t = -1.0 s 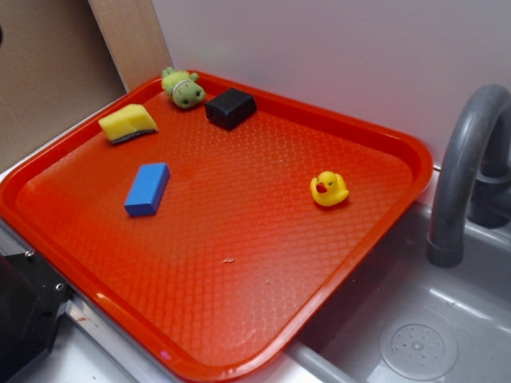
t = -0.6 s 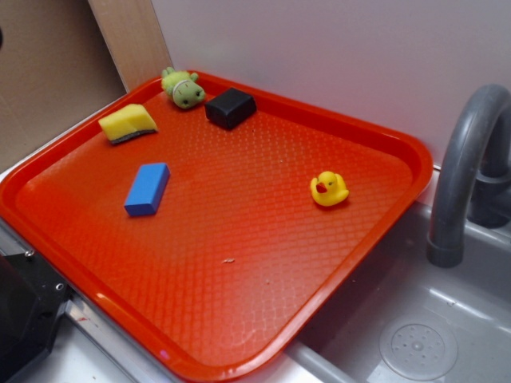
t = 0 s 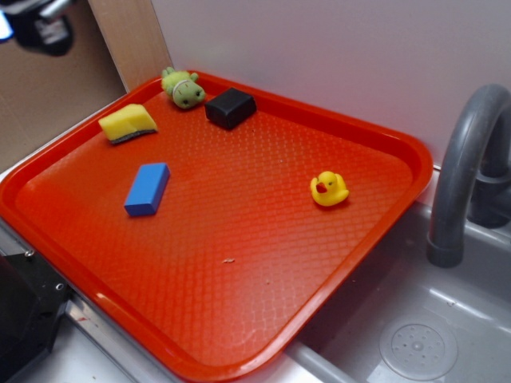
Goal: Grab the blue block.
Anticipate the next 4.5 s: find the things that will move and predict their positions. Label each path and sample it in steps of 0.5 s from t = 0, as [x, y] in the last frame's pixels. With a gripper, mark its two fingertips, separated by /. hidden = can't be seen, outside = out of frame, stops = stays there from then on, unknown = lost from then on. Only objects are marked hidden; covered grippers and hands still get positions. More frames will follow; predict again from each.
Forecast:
blue rectangular block: [147, 189] [147, 189] [147, 189] [147, 189] [147, 189] [151, 187] [164, 178] [154, 177] [127, 102] [93, 65]
robot's right gripper: [7, 40]/[53, 50] [60, 78]/[119, 76] [95, 131]/[150, 132] [118, 156]/[172, 154] [115, 190]/[171, 191] [134, 194]/[189, 196] [147, 189]/[187, 191] [142, 187]/[180, 193] [118, 111]/[159, 110] [76, 62]/[117, 57]

